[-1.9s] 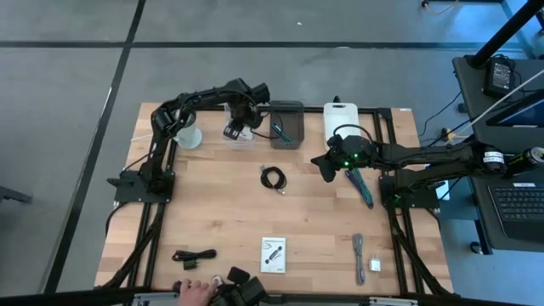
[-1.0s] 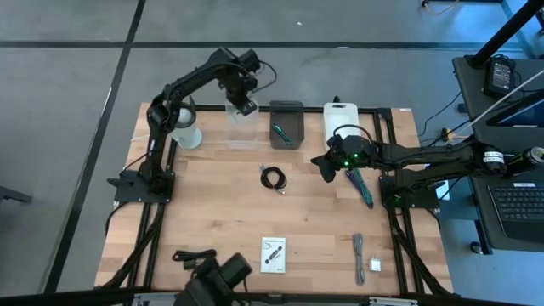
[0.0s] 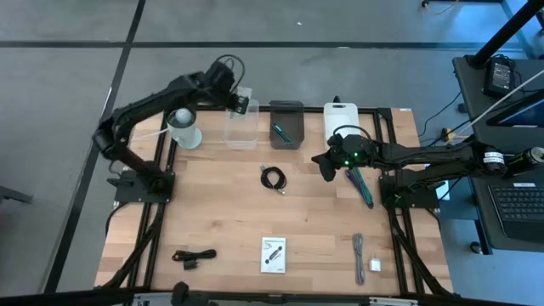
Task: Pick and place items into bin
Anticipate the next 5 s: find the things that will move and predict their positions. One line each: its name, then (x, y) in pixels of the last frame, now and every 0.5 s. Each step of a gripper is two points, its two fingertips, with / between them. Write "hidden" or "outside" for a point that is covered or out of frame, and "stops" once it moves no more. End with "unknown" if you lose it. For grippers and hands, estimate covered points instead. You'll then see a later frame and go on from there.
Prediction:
small white product box: (242, 97) (244, 110) (246, 120) (245, 127) (240, 128) (240, 128) hidden hidden hidden (240, 128) (240, 128)
robot's left gripper: (237, 104)/(239, 104) (240, 113)/(242, 112) (241, 118)/(244, 118) (240, 119)/(245, 118) (242, 113)/(247, 112) (251, 97)/(252, 97) (259, 137)/(259, 137) (237, 158)/(237, 158) (229, 169)/(229, 169) (228, 177)/(228, 177) (228, 177)/(228, 177)
robot's right gripper: (311, 160)/(311, 160) (311, 159)/(311, 159) (311, 159)/(311, 159) (311, 159)/(311, 159) (311, 159)/(311, 159) (311, 159)/(311, 159) (307, 149)/(307, 149) (290, 151)/(290, 151) (272, 160)/(274, 158) (273, 172)/(282, 166) (277, 181)/(286, 176)

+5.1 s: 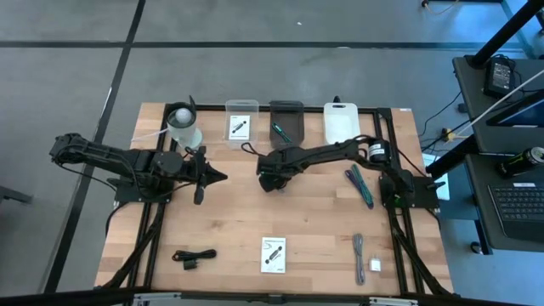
coiled black cable: (273, 178) (272, 172) (272, 165) (278, 147) (284, 129) (287, 122) stops
robot's left gripper: (228, 177)/(228, 177) (228, 177)/(228, 177) (228, 177)/(228, 177) (228, 167)/(228, 167) (226, 158)/(226, 158) (225, 157)/(225, 157) (225, 157)/(225, 157) (225, 157)/(225, 157) (225, 157)/(225, 157) (228, 174)/(228, 174) (228, 178)/(228, 178)
robot's right gripper: (279, 182)/(286, 178) (283, 187)/(285, 186) (280, 161)/(281, 160) (282, 115)/(283, 115) (290, 119)/(290, 119) (292, 115)/(294, 113) (290, 112)/(293, 109) (294, 103)/(296, 101) (296, 126)/(296, 126) (304, 177)/(304, 176) (316, 207)/(316, 207)

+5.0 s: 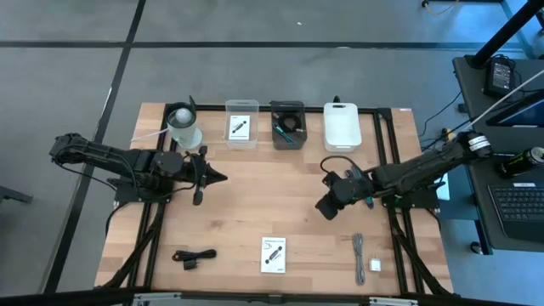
robot's right gripper: (316, 207)/(316, 207) (339, 225)/(339, 225) (369, 243)/(369, 243) (376, 258)/(383, 256) (370, 268)/(386, 264) (370, 271)/(382, 268) (373, 267)/(374, 267) (377, 268)/(384, 267) (364, 257)/(379, 255) (362, 261)/(378, 260) (366, 258)/(376, 257)

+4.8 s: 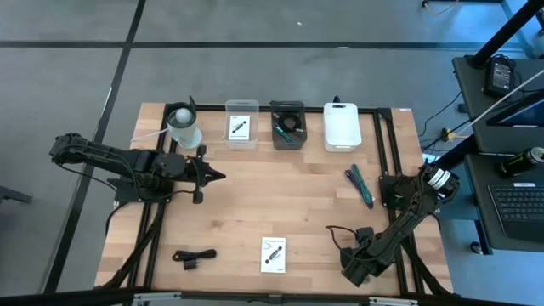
bundled grey cable: (359, 258) (358, 255) hidden (355, 245) stops
robot's left gripper: (226, 177)/(226, 177) (226, 177)/(226, 177) (226, 174)/(226, 174) (228, 168)/(228, 169) (228, 168)/(228, 168) (228, 163)/(228, 163) (227, 158)/(227, 158) (226, 157)/(226, 157) (226, 157)/(226, 157) (226, 157)/(226, 157) (228, 165)/(228, 165)
robot's right gripper: (365, 258)/(377, 257) (365, 257)/(373, 256) (355, 246)/(363, 245) (328, 207)/(336, 206) (312, 149)/(320, 145) (340, 122)/(346, 118) (335, 133)/(340, 130) (333, 134)/(340, 129) (337, 127)/(344, 121) (346, 119)/(352, 116) (343, 139)/(344, 139)

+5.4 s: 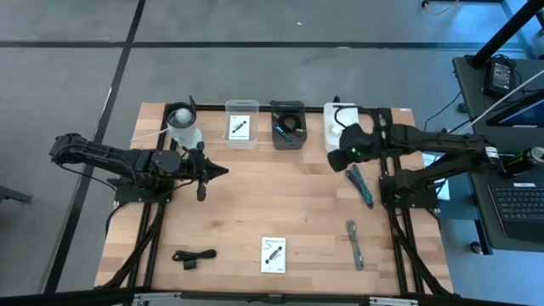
bundled teal cable: (362, 186) (362, 186) (362, 186) (361, 183) (339, 154) (303, 117) (285, 113) (286, 120) (286, 125) stops
robot's right gripper: (340, 155)/(340, 155) (358, 178)/(360, 177) (359, 184)/(368, 181) (360, 182)/(361, 182) (335, 154)/(336, 154) (289, 117)/(290, 116) (282, 113)/(283, 113) (283, 123)/(284, 122) (284, 125)/(288, 122) (290, 115)/(291, 114) (302, 154)/(302, 154)

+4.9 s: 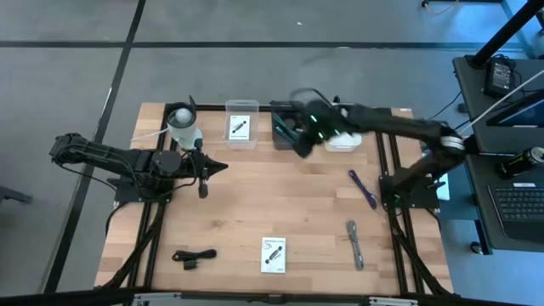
bundled black cable: (194, 255) (194, 255) (194, 255) (194, 255) (194, 255) (194, 255) (198, 251) (209, 239) (232, 196) (272, 141) (286, 116)
robot's left gripper: (228, 166)/(228, 166) (228, 161)/(229, 167) (229, 154)/(233, 163) (243, 179)/(246, 189) (222, 220)/(222, 230) (213, 249)/(214, 259) (211, 249)/(212, 258) (223, 238)/(224, 240) (245, 188)/(246, 190) (287, 120)/(288, 121) (293, 102)/(293, 102)
robot's right gripper: (298, 144)/(299, 144) (327, 199)/(327, 199) (334, 210)/(334, 209) (335, 200)/(335, 199) (339, 194)/(339, 193) (339, 196)/(339, 195) (339, 196)/(339, 195) (339, 196)/(339, 195) (340, 197)/(340, 197) (339, 193)/(339, 192) (337, 176)/(337, 176)

